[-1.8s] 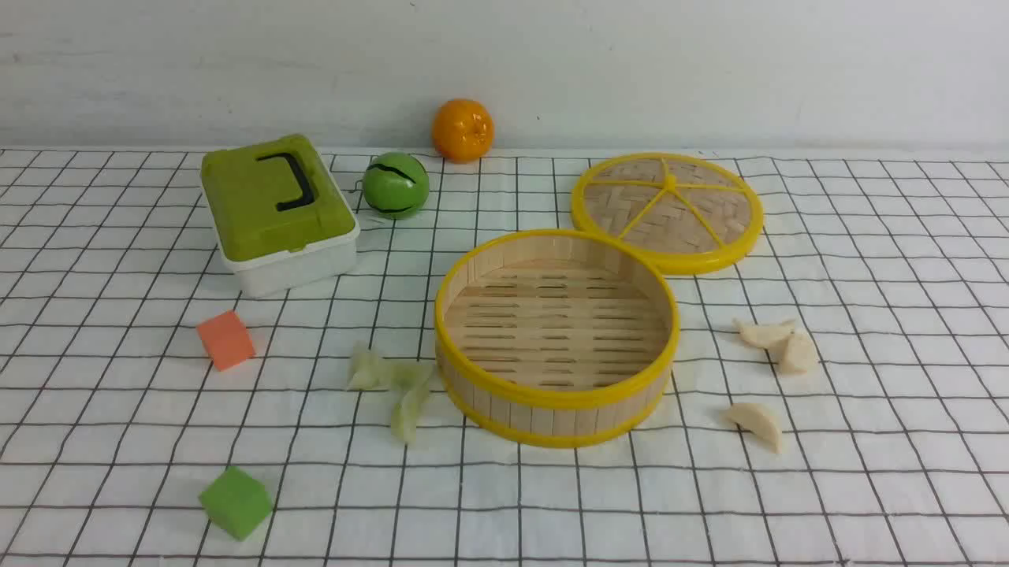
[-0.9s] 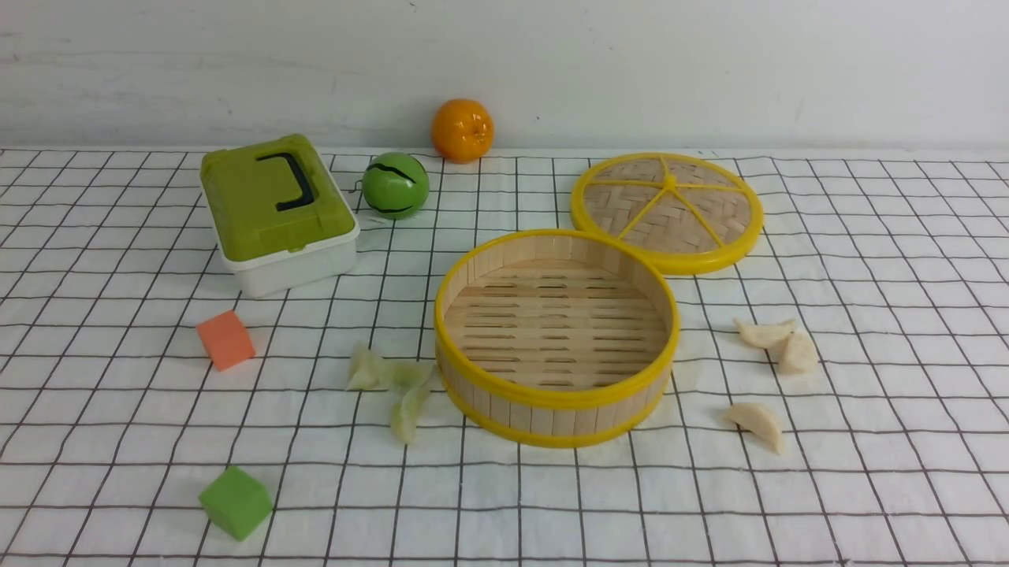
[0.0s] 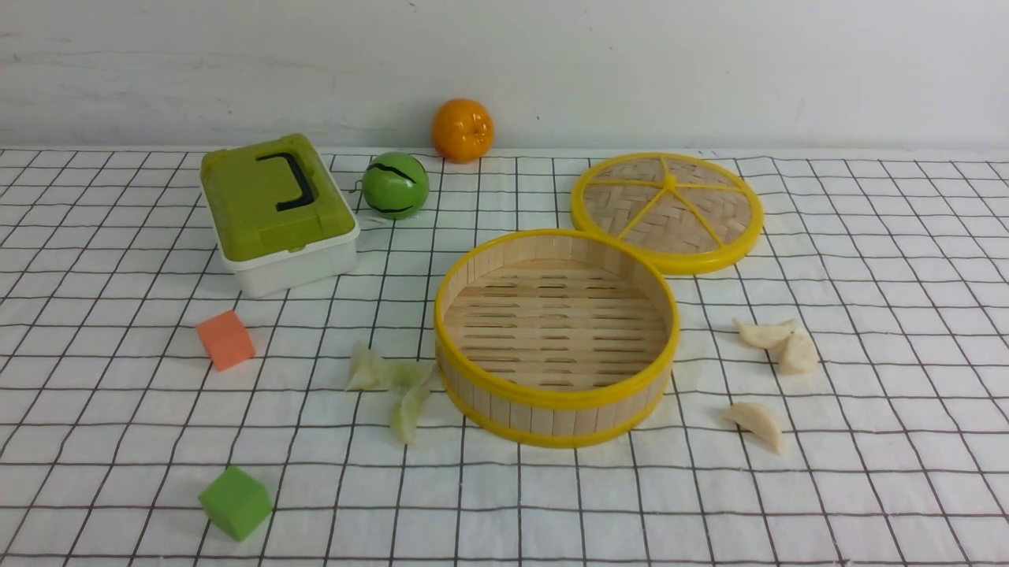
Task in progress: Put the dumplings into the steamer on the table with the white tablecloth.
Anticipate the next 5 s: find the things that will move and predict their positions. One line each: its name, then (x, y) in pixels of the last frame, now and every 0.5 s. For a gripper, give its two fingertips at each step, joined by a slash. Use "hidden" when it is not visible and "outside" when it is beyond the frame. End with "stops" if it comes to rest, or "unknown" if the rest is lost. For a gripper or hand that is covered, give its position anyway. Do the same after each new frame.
robot's left gripper: outside outside (110, 346)/(110, 346) (315, 327)/(315, 327) (342, 340)/(371, 336) (353, 368)/(376, 364) (357, 291)/(357, 291) (347, 337)/(381, 334) (353, 368)/(381, 367) (347, 369)/(387, 366) (351, 363)/(380, 361)
robot's right gripper: outside outside outside (944, 532)/(944, 532) (930, 524)/(931, 524) (926, 520)/(928, 520) (926, 519)/(927, 519) (926, 511)/(928, 510) stops

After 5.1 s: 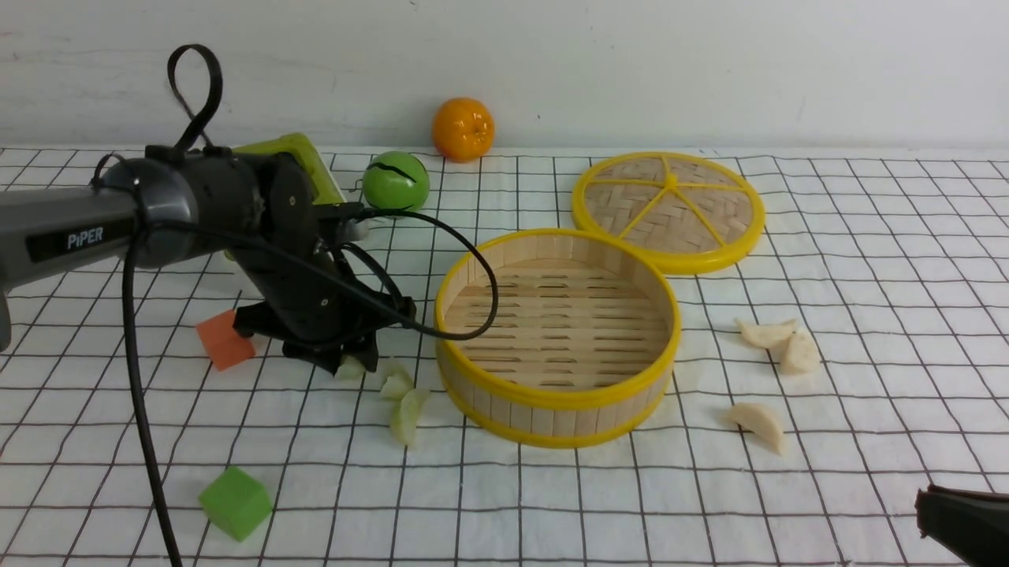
pale green dumpling: (352, 364) (352, 364) (352, 364) (352, 364) (352, 364) (349, 368) (360, 296) (438, 258) (498, 309) (501, 298) (501, 298)
robot's left gripper: (349, 362)/(378, 359) (339, 358)/(379, 355) (314, 175)/(314, 175) (324, 243)/(325, 243) (336, 315)/(356, 314) (336, 362)/(376, 360) (338, 355)/(371, 353) (469, 221)/(496, 218) (501, 297)/(529, 297) (406, 170)/(460, 175) (364, 331)/(402, 332)
robot's right gripper: (924, 510)/(929, 509) (924, 511)/(929, 509) (924, 513)/(930, 511) (927, 512)/(929, 511) (924, 532)/(927, 531) (923, 532)/(925, 531) (921, 530)/(923, 529) (924, 515)/(927, 514) (923, 516)/(926, 515) stops

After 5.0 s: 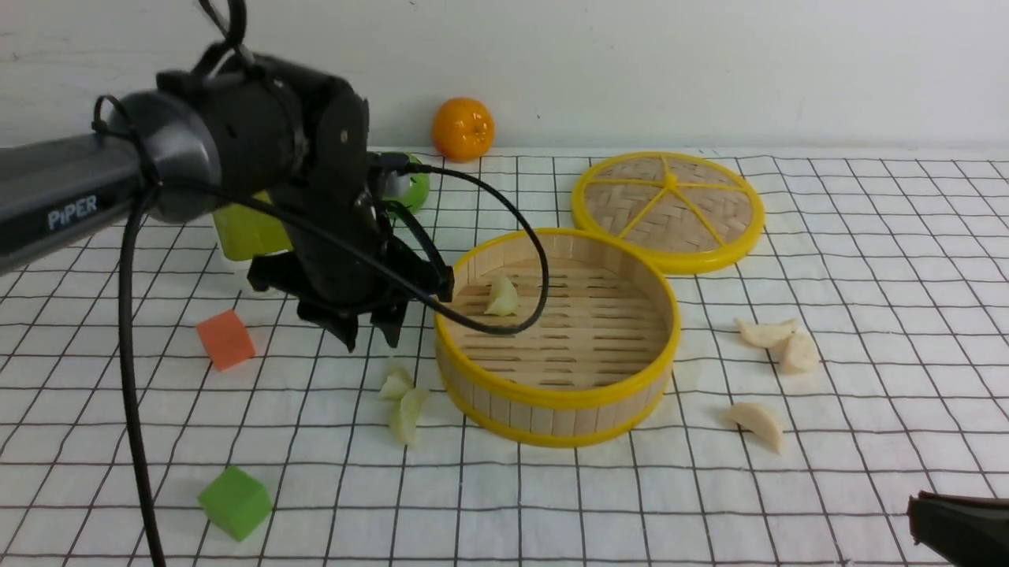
pale green dumpling: (396, 381) (384, 389) (378, 385) (368, 354) (438, 315) (539, 287) (548, 296) stops
pale green dumpling: (408, 414) (411, 421) (411, 424) (411, 424) (411, 424) (411, 424) (411, 424) (411, 424) (409, 425) (467, 306) (525, 187)
robot's left gripper: (364, 331)/(402, 332) (374, 393)/(410, 392) (369, 390)/(407, 392) (372, 382)/(403, 383) (417, 266)/(451, 267) (546, 300)/(576, 300) (509, 281)/(561, 285) (373, 192)/(418, 199) (395, 401)/(437, 407) (391, 424)/(415, 429) (583, 220)/(609, 217)

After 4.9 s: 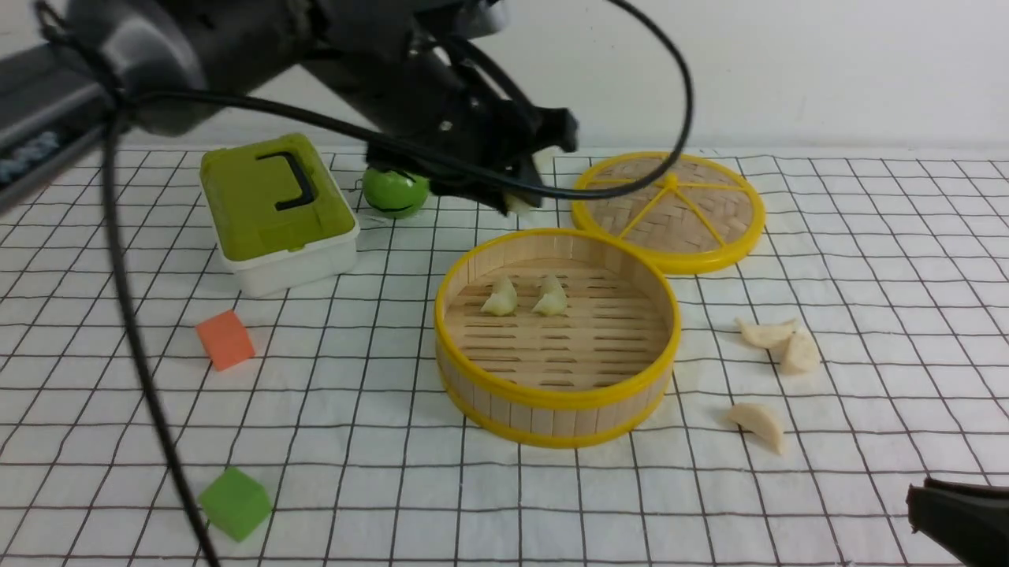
pale green dumpling: (525, 187) hidden (599, 302) (599, 302) (599, 302) (599, 302) hidden hidden hidden (598, 302) (598, 302)
cream white dumpling: (757, 424) (757, 424) (757, 424) (757, 424) (757, 424) (769, 419) (636, 375) (521, 354) (501, 356) stops
robot's left gripper: (534, 192)/(560, 189) (592, 292)/(614, 293) (563, 279)/(621, 282) outside outside outside outside outside outside outside outside
robot's right gripper: (914, 505)/(926, 501) (913, 504)/(926, 500) (900, 531)/(912, 526) (846, 446)/(857, 441) (758, 398)/(792, 371) (742, 430)/(761, 417) (636, 297)/(663, 291) (485, 358)/(510, 353) (494, 310)/(553, 299) (756, 312)/(814, 297) (776, 354)/(819, 350)

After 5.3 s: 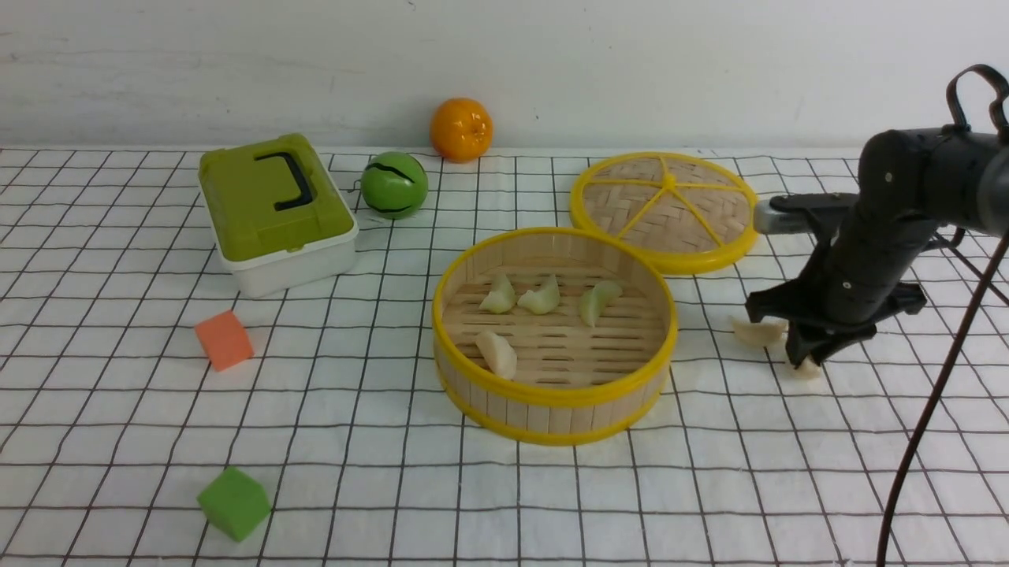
cream white dumpling: (807, 359) (806, 359) (794, 307) (624, 339) (538, 358) (532, 352) stops
cream white dumpling: (758, 331) (758, 331) (758, 331) (758, 331) (758, 331) (758, 331) (758, 331) hidden (721, 327) (608, 343) (588, 346)
robot's right gripper: (790, 358)/(807, 357) (774, 366)/(817, 365) (786, 333)/(817, 333) (526, 342)/(553, 338) (511, 366)/(551, 360) (667, 223)/(722, 214) (726, 351)/(757, 318) (737, 356)/(755, 343) (668, 299)/(693, 299) (566, 351)/(589, 342) (557, 343)/(597, 334)

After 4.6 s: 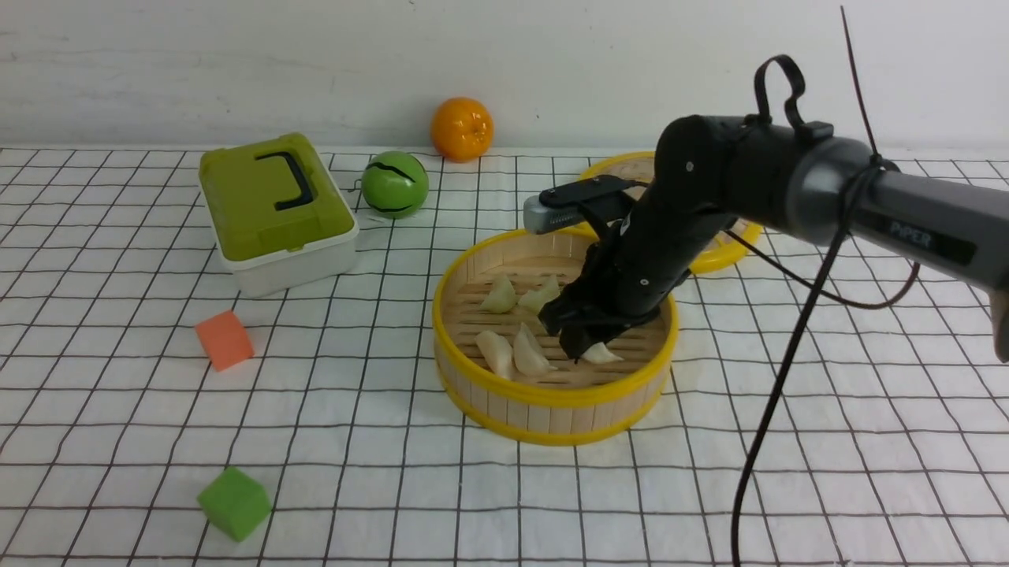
robot's right gripper: (565, 348)/(589, 338) (568, 329)/(605, 321) (799, 20)/(801, 19) outside outside outside outside stops

